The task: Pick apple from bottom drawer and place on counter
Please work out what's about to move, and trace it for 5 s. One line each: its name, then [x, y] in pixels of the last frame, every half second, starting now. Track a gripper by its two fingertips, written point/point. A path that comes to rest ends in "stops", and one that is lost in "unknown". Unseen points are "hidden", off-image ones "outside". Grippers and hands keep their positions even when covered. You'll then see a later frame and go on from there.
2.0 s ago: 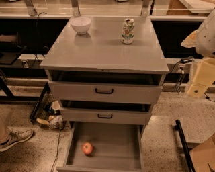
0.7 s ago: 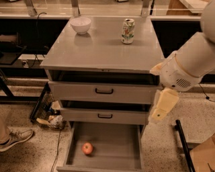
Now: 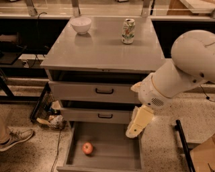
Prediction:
white gripper with yellow fingers: [130, 136]/[131, 88] [126, 140]/[128, 94] [122, 144]/[126, 100] [111, 157]/[118, 118] [102, 158]/[113, 122] [102, 157]/[113, 122] [100, 156]/[112, 122] [98, 158]/[109, 127] [96, 160]/[107, 131] [94, 161]/[105, 134] [92, 161]/[102, 134]

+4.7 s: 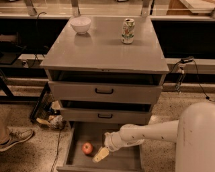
red apple: [87, 148] [87, 148] [87, 148] [87, 148] [87, 148] [87, 148] [87, 148] [87, 148] [88, 146] [92, 142] [95, 141]
white gripper with yellow fingers: [94, 161]/[105, 134] [91, 160]/[101, 135] [86, 158]/[96, 133] [82, 156]/[92, 132] [82, 157]/[92, 133] [82, 157]/[91, 133] [82, 158]/[89, 134] [82, 154]/[86, 138] [82, 152]/[85, 140] [86, 147]/[89, 135] [89, 145]/[93, 133]

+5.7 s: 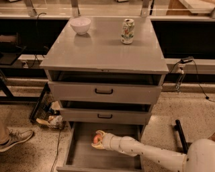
red apple: [99, 139] [100, 140] [102, 139] [106, 136] [112, 130] [119, 122] [121, 120] [126, 112] [131, 103] [132, 99] [134, 95]
white gripper with yellow fingers: [92, 145]/[97, 132] [93, 146]/[97, 133] [95, 144]/[100, 131] [99, 141]/[104, 127] [103, 135]/[110, 121] [111, 127]/[117, 113] [113, 125]/[119, 111] [118, 117]/[123, 102] [122, 110]/[127, 94] [123, 106]/[128, 90] [125, 102]/[129, 85]

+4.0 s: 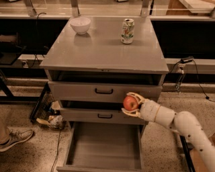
red apple: [131, 103] [132, 99] [134, 95] [134, 86] [134, 68] [134, 49] [129, 45] [120, 48] [117, 48] [115, 45] [113, 38]
white gripper with yellow fingers: [122, 110]/[127, 94] [123, 106]/[128, 90] [125, 102]/[129, 85] [126, 94]/[129, 76] [126, 77]/[128, 57] [127, 60]/[128, 38] [121, 55]/[122, 34] [113, 56]/[114, 38] [109, 56]/[111, 39] [107, 52]/[110, 35] [104, 45]/[109, 28]

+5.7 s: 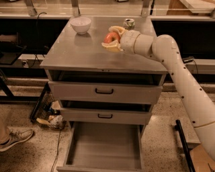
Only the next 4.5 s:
red apple: [112, 40] [110, 42] [110, 42] [110, 42] [110, 43] [110, 43] [111, 45] [113, 44] [114, 43] [115, 44]
white gripper with yellow fingers: [102, 44]/[110, 29] [100, 46]/[108, 32] [100, 45]/[108, 32] [101, 46]/[108, 33] [101, 46]/[108, 33] [100, 48]/[109, 32] [98, 53]/[112, 30] [98, 58]/[116, 27] [102, 56]/[121, 23] [105, 54]/[126, 19]

